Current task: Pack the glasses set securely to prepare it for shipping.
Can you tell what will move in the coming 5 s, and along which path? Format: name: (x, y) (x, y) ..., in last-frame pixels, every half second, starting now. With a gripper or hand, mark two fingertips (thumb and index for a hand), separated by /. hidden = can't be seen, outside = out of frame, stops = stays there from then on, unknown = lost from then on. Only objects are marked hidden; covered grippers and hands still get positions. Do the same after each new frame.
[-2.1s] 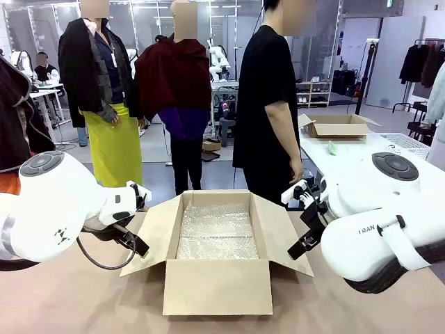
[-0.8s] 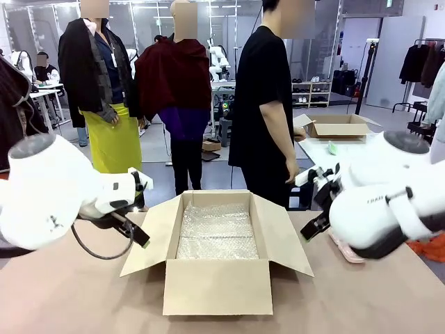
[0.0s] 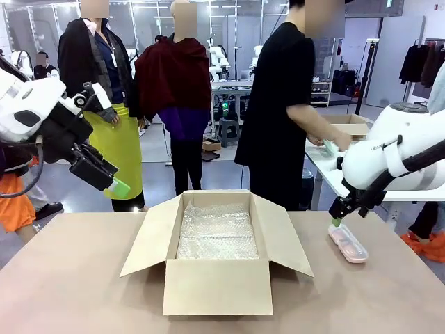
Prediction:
pink glasses case: (348, 243) (348, 243) (348, 243) (350, 243) (350, 242) (339, 219) (311, 210) (271, 211) (231, 211) (222, 213) (221, 217)
green glasses case: (332, 147) (332, 145) hidden (335, 129) (330, 124) (325, 123) hidden hidden hidden hidden hidden
human hand on the left: (350, 143)/(346, 151) (384, 132)/(386, 140) (388, 133)/(390, 141) (358, 107)/(361, 114) (336, 115)/(337, 121) (339, 110)/(339, 119) outside outside outside outside outside
human hand on the right: (323, 140)/(321, 145) outside outside (329, 126)/(327, 134) (321, 125)/(316, 134) (315, 124)/(311, 131) outside outside outside outside outside
robot's right gripper: (361, 218)/(335, 225) (361, 229)/(336, 234) (366, 241)/(340, 245) (362, 249)/(339, 251) (352, 249)/(342, 249) (348, 230)/(331, 232) (323, 205)/(313, 211) (254, 199)/(252, 211) (224, 211)/(224, 223) (227, 204)/(226, 217) (222, 214)/(220, 226)

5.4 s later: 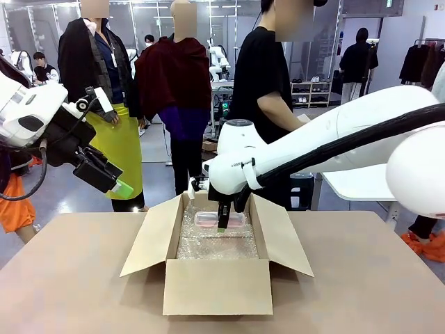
human hand on the left: outside outside outside outside outside outside (307, 171)/(304, 181) (308, 171)/(305, 180) (309, 169)/(305, 176) (313, 169)/(310, 176) (322, 173)/(321, 182)
robot's right gripper: (221, 220)/(220, 232) (220, 220)/(218, 235) (220, 215)/(218, 232) (221, 215)/(219, 233) (221, 216)/(219, 233) (222, 215)/(220, 232) (241, 193)/(234, 209) (284, 191)/(270, 206) (356, 206)/(332, 216) (381, 211)/(354, 218) (378, 211)/(352, 219)

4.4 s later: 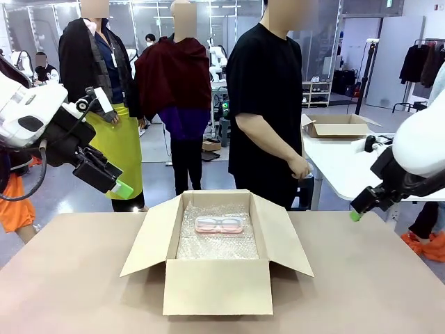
green glasses case: hidden (321, 174) (331, 193) (342, 228) (348, 242) stops
human hand on the left: (311, 168)/(307, 175) (320, 172)/(318, 181) (326, 184)/(325, 200) (344, 213)/(332, 231) (357, 231)/(349, 243) (322, 214)/(316, 222) (292, 193)/(287, 200) (325, 189)/(322, 196) (350, 181)/(347, 189) (340, 162)/(336, 169) (326, 144)/(323, 150)
robot's right gripper: (380, 210)/(353, 218) (379, 211)/(352, 219) (378, 211)/(352, 219) (379, 211)/(352, 219) (378, 206)/(352, 216) (374, 207)/(349, 217) (375, 209)/(349, 217) (371, 218)/(342, 222) (367, 221)/(338, 224) (365, 226)/(338, 228) (365, 236)/(337, 238)

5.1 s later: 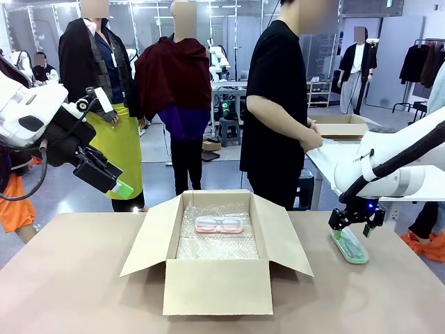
green glasses case: (349, 244) (349, 244) (350, 244) (352, 242) (359, 219) (351, 197) (305, 197) (255, 209) (234, 224) (227, 240) (221, 253)
shallow brown cardboard box: (339, 127) (339, 127) (339, 127) (339, 127) (339, 127) hidden (344, 142) (346, 146) (348, 149) stops
human hand on the left: (322, 140)/(319, 146) (356, 146)/(355, 154) outside outside outside outside outside outside outside outside outside
human hand on the right: (316, 127)/(320, 136) (343, 130)/(348, 137) outside (360, 132)/(368, 130) outside outside outside outside outside outside outside
robot's right gripper: (365, 237)/(337, 239) (363, 242)/(336, 243) (355, 246)/(336, 246) (352, 246)/(339, 246) (362, 220)/(343, 221) (352, 196)/(339, 203) (303, 196)/(304, 208) (241, 211)/(246, 224) (218, 229)/(218, 241) (215, 244)/(213, 257) (221, 240)/(218, 258)

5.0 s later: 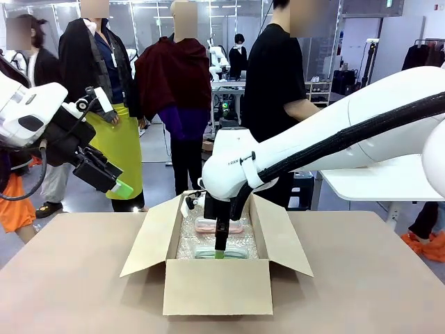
human hand on the left: outside outside outside outside outside (332, 143)/(327, 148) outside (332, 142)/(327, 148) (333, 141)/(328, 148) (350, 136)/(350, 143) (351, 145)/(351, 153)
human hand on the right: outside outside outside outside outside outside outside (322, 132)/(327, 136) (323, 131)/(328, 134) (328, 126)/(335, 125) outside
robot's left gripper: (129, 194)/(121, 176) (129, 194)/(121, 175) (129, 194)/(121, 175) (129, 194)/(121, 176) (123, 186)/(113, 175) (100, 168)/(93, 183) (103, 171)/(103, 193) (106, 178)/(104, 199) (106, 180)/(105, 200) (112, 211)/(108, 230) (123, 218)/(120, 237)
robot's right gripper: (221, 240)/(218, 258) (224, 233)/(221, 250) (223, 236)/(220, 253) (223, 235)/(220, 253) (229, 222)/(225, 239) (268, 176)/(255, 189) (322, 164)/(296, 173) (361, 171)/(332, 178) (353, 172)/(324, 179) stops

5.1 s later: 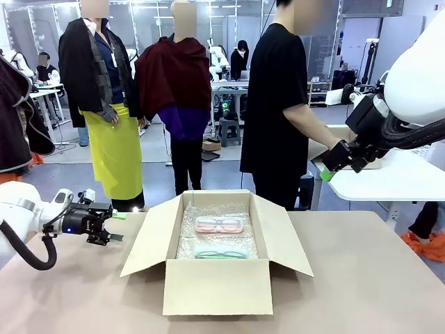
pink glasses case: (219, 225) (219, 225) (219, 225) (219, 225) (219, 225) (219, 225) (219, 225) (220, 225) (193, 225) (165, 225) (136, 223)
green glasses case: (221, 253) (221, 253) (221, 253) (221, 253) (222, 254) (222, 254) (222, 254) (222, 255) (190, 254) (159, 254) (127, 250)
cardboard box lined with bubble wrap: (217, 249) (217, 249) (217, 249) (217, 249) (217, 249) (217, 249) (217, 250) (218, 250) (184, 250) (150, 249) (116, 246)
robot's left gripper: (126, 219)/(123, 238) (137, 220)/(135, 240) (144, 219)/(142, 240) (152, 231)/(152, 233) (146, 225)/(146, 227) (144, 222)/(144, 222) (144, 222)/(144, 223) (144, 222)/(144, 223) (136, 221)/(136, 222) (89, 221)/(89, 222) (47, 218)/(47, 219)

